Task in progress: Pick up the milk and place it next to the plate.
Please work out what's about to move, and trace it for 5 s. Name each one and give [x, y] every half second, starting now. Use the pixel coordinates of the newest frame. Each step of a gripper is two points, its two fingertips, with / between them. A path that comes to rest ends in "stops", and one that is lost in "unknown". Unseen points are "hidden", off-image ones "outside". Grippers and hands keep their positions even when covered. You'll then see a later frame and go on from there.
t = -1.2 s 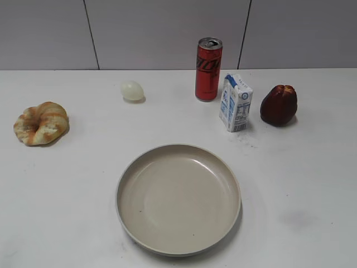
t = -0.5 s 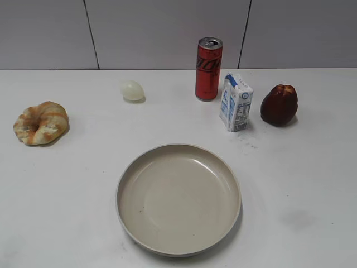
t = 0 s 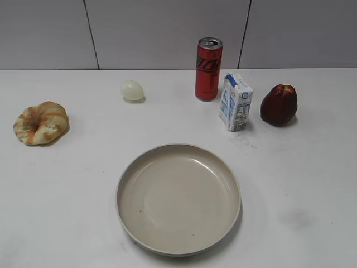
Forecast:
blue and white milk carton: [236, 103] [236, 103] [236, 103] [230, 101] [218, 97] [205, 93] [189, 105] [179, 120] [181, 123] stops
robot's right gripper: outside [324, 56]/[356, 50] [230, 83]/[258, 74] [221, 108]/[244, 102] [229, 108]/[241, 103] [202, 98]/[208, 90] [181, 116]/[182, 105] [178, 132]/[178, 119] [171, 99]/[177, 75] [262, 18]/[294, 0] outside

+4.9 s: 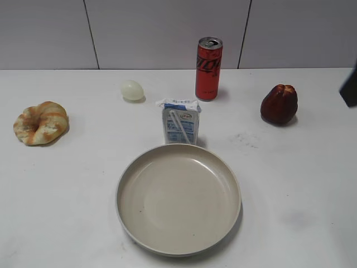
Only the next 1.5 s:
robot's right gripper: [351, 88]/outside outside outside outside

